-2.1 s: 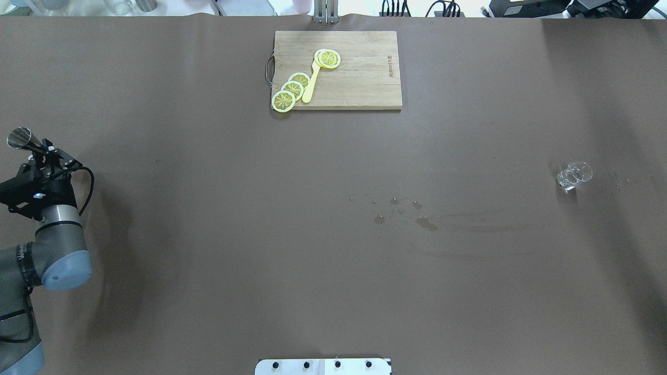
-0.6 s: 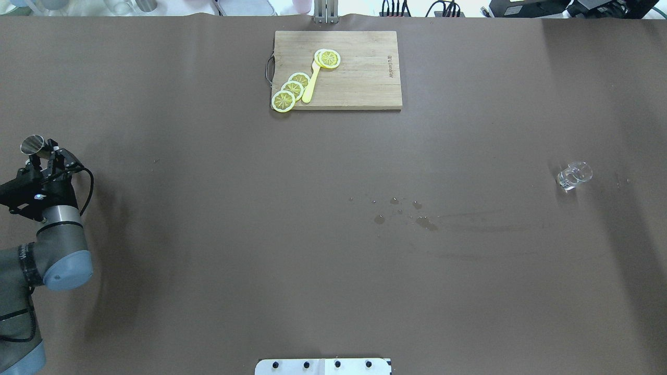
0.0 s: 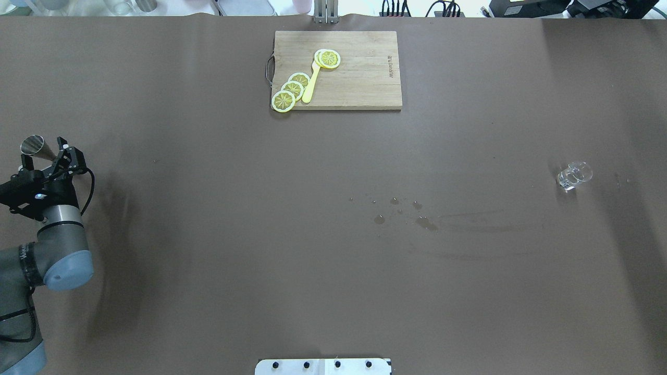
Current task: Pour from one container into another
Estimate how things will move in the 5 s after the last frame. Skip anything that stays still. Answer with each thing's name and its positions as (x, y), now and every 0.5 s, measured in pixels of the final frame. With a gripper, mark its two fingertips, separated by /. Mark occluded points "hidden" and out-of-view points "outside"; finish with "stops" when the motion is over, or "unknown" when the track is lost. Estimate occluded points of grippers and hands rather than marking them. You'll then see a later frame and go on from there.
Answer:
robot's left gripper: (29, 153)/(60, 139) (24, 155)/(62, 138) outside/(39, 136) outside/(33, 129) outside/(44, 124) (39, 151)/(89, 142) (80, 162)/(130, 160) (126, 170)/(173, 175) (189, 170)/(230, 186) (197, 160)/(235, 182) (161, 141)/(197, 165)

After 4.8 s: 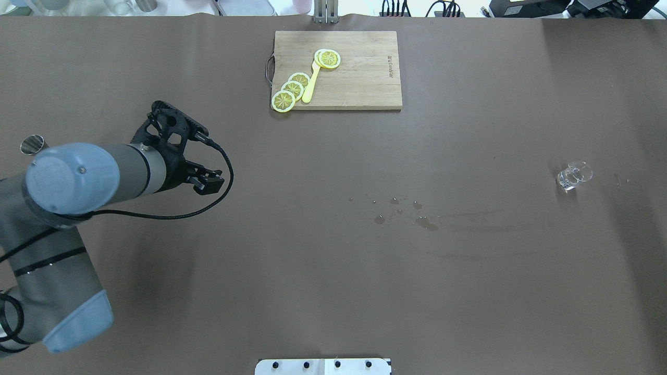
robot's left gripper: (181, 149)/(217, 173) (108, 125)/(144, 149) outside/(23, 129) outside outside outside outside outside outside stops

